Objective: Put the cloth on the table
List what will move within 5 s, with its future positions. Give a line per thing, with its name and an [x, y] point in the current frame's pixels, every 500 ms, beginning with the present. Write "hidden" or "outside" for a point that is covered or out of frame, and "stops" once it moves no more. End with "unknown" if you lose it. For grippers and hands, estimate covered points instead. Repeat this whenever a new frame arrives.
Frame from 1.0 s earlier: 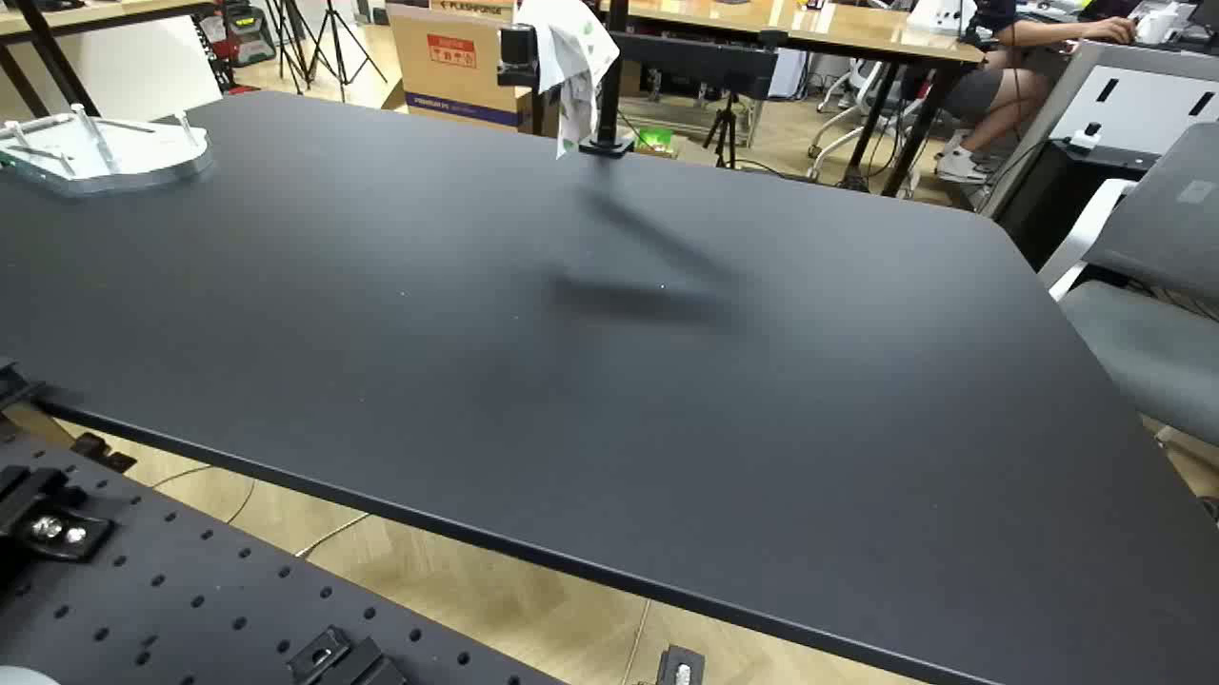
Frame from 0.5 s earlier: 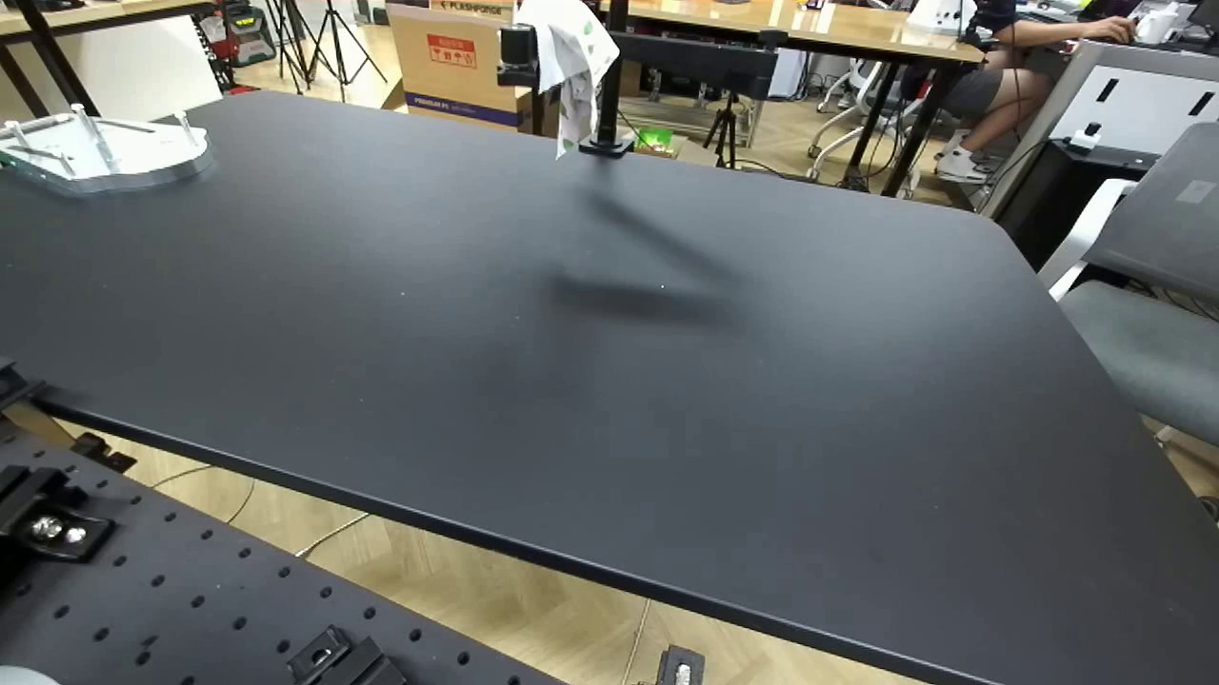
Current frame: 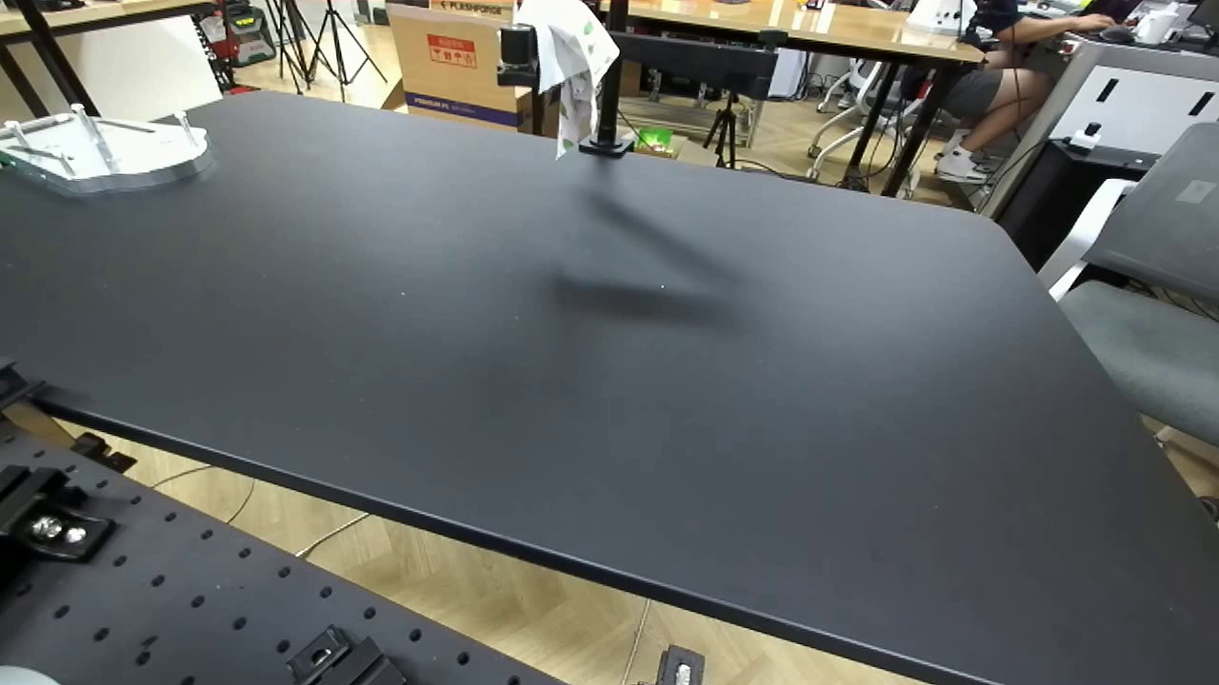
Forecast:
white patterned cloth: [571, 57] [571, 57] [571, 57] [571, 57] [571, 57] [571, 57] [571, 56] [575, 56] [635, 44] [696, 60] [702, 138]

